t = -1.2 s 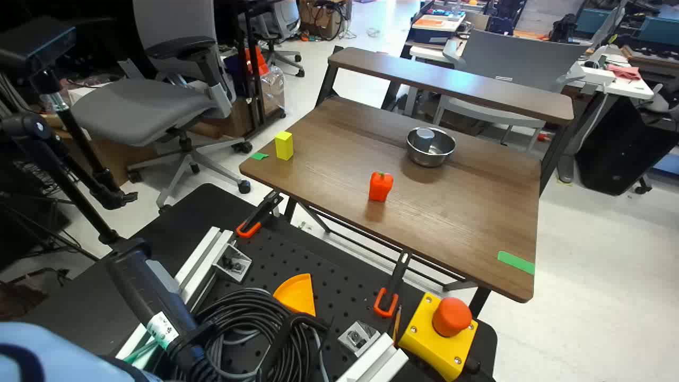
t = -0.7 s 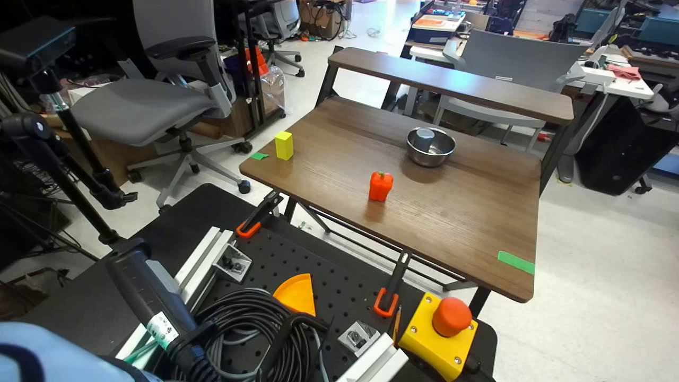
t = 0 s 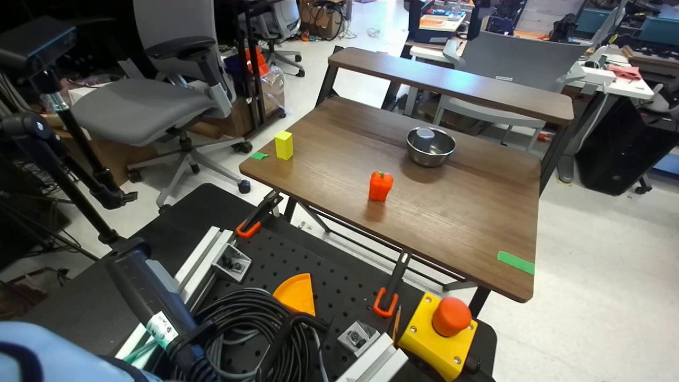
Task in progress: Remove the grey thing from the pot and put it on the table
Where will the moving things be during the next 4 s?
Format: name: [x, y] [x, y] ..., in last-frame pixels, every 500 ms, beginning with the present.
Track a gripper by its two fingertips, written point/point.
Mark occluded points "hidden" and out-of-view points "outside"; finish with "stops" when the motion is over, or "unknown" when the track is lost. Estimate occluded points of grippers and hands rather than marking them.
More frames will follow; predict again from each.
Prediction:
grey cylinder: [423, 141] [423, 141] [423, 141] [423, 141] [423, 141] [427, 140] [419, 134] [395, 121] [370, 108]
gripper: [472, 39]/[418, 32] [476, 88]/[434, 76] [465, 110]/[429, 99] [452, 127]/[418, 117] [444, 137]/[413, 129] [438, 140]/[422, 136] [445, 120]/[428, 116] [433, 79]/[416, 75] [383, 90]/[368, 87]

